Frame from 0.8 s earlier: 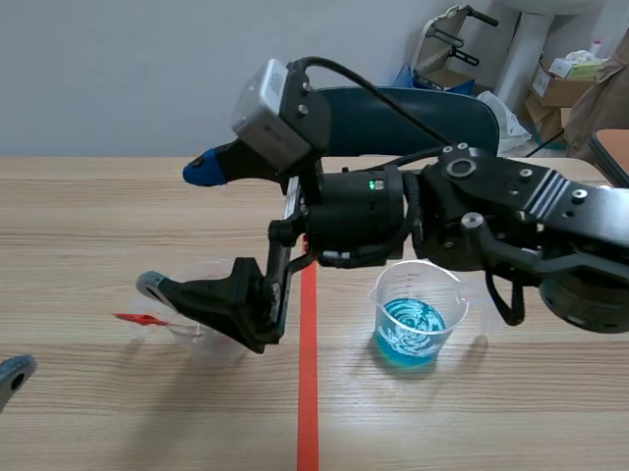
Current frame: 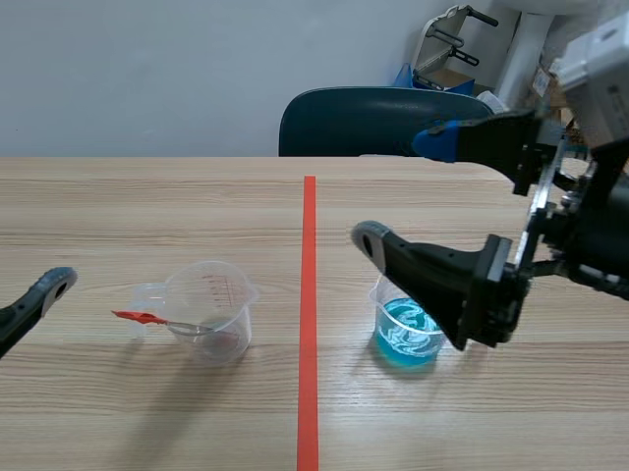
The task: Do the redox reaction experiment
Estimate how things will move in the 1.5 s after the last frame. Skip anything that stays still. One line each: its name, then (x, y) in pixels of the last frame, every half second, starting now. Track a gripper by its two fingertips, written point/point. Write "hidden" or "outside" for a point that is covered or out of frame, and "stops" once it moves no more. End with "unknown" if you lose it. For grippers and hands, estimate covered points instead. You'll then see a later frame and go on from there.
robot's left gripper: outside/(59, 264) (43, 149)/(114, 256) (110, 154)/(181, 251) (117, 137)/(211, 210)
robot's right gripper: (376, 223)/(432, 145) (526, 198)/(594, 138) (544, 230)/(611, 161) (545, 226)/(615, 161)

